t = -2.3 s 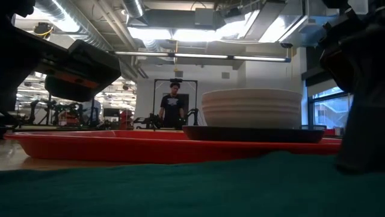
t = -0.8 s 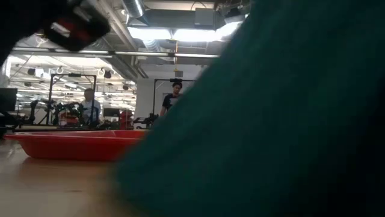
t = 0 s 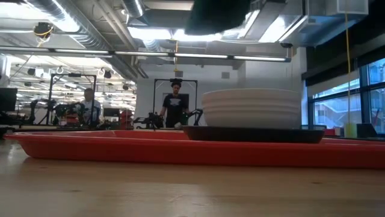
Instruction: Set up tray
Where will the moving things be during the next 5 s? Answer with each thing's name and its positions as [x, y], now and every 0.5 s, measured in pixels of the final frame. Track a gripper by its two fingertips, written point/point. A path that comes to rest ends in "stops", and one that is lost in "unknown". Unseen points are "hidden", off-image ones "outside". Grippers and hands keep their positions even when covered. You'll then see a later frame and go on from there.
green cloth napkin: [221, 3] [212, 4] [217, 4] [207, 6] [185, 5] [162, 3] [155, 1] hidden hidden hidden hidden
robot's left gripper: outside outside outside [142, 7]/outside [136, 21]/[132, 8] [139, 26]/[136, 12] [138, 15]/outside [138, 17]/outside outside outside outside

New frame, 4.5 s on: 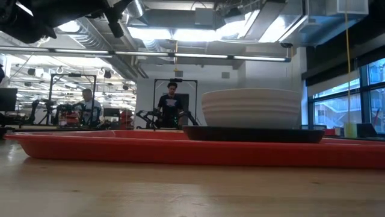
green cloth napkin: hidden hidden hidden hidden hidden [162, 12] [170, 25] [138, 39] [99, 49] [100, 38] [103, 30]
robot's left gripper: outside outside outside outside outside [142, 3]/[141, 3] outside outside [113, 4]/[113, 4] outside outside

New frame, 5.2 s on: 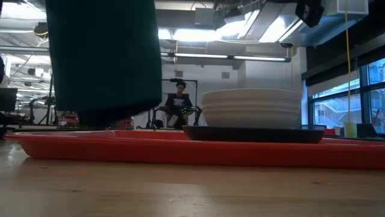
green cloth napkin: [105, 51] [93, 68] [123, 87] [124, 98] [125, 108] [125, 117] [116, 123] [110, 128] [102, 131] stops
robot's left gripper: outside outside [125, 41]/[124, 41] [126, 86]/[126, 86] [136, 97]/[136, 97] [130, 105]/[130, 105] [136, 120]/[133, 120] [142, 118]/[133, 119] [142, 98]/[135, 95] [130, 120]/[130, 120] [127, 134]/[127, 134]

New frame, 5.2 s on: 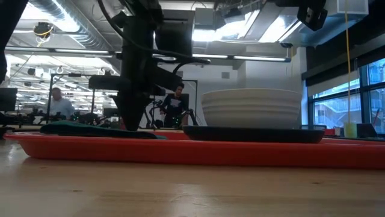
green cloth napkin: [102, 131] [102, 131] [103, 131] [103, 131] [103, 131] [103, 131] [119, 130] [128, 130] stops
red tray: [208, 148] [208, 148] [208, 148] [208, 148] [208, 148] [208, 148] [220, 146] stops
white ribbed bowl: [251, 110] [251, 110] [251, 110] [251, 110] [251, 110] [251, 110] [248, 112] [245, 113] stops
black plate: [253, 134] [253, 134] [253, 134] [253, 134] [253, 134] [253, 134] [250, 133] [245, 133] [245, 133] [244, 133] [242, 133]
robot's left gripper: [133, 133]/[132, 133] [141, 134]/[141, 134] [144, 139]/[144, 139] [146, 135]/[146, 135] [129, 141]/[129, 141] [130, 145]/[124, 145] [142, 141]/[135, 144] [148, 135]/[142, 140] [159, 133]/[153, 138] [131, 119]/[125, 117] [117, 138]/[110, 141]
robot's right gripper: outside/[278, 6] outside/[278, 7] outside/[278, 7] outside/[278, 7] [281, 3]/[280, 11] [281, 3]/[280, 11] [281, 4]/[280, 12] stops

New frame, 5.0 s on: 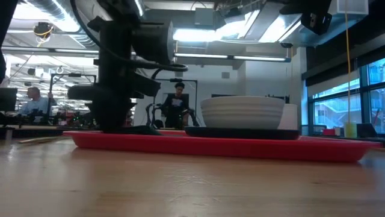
white ribbed bowl: [242, 113] [242, 113] [250, 112] [258, 112] stops
black plate: [242, 133] [242, 133] [252, 134] [260, 134] stops
wooden chopsticks: [45, 140] [45, 140] [45, 140] [45, 140] [45, 140] [45, 140] [45, 140] [44, 140] [63, 125] [117, 87] [106, 117]
robot's left gripper: [117, 138]/[110, 141] [118, 139]/[113, 141] [103, 143]/[97, 144] [99, 142]/[96, 142] [120, 89]/[122, 86] [77, 109]/[87, 110] [38, 133]/[52, 135] [37, 144]/[47, 145] [56, 138]/[57, 138] [124, 90]/[125, 90] [117, 115]/[118, 114]

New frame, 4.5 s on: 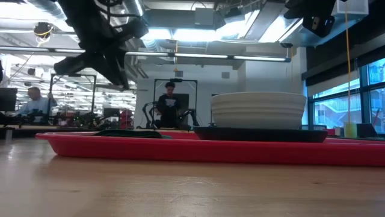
green cloth napkin: [131, 134] [131, 134] [133, 134] [137, 134] [140, 134] [140, 134] [140, 134] [142, 134] [145, 134] [141, 134] [132, 134]
wooden chopsticks: [117, 87] [106, 117] [106, 127] [115, 124] [124, 122] [117, 125] [123, 127] hidden hidden hidden hidden
robot's left gripper: [124, 90]/[125, 90] [117, 115]/[118, 114] [113, 139]/[114, 139] [121, 138]/[122, 138] [127, 123]/[128, 122] [120, 128]/[121, 127] [127, 127]/[128, 127] [125, 141]/[126, 140] [121, 143]/[131, 140] [115, 141]/[128, 137] [122, 115]/[134, 109]
robot's right gripper: [287, 11]/[286, 19] [287, 11]/[286, 19] [287, 11]/[286, 19] [290, 10]/[289, 18] [289, 10]/[289, 18] [286, 20]/[285, 28] stops

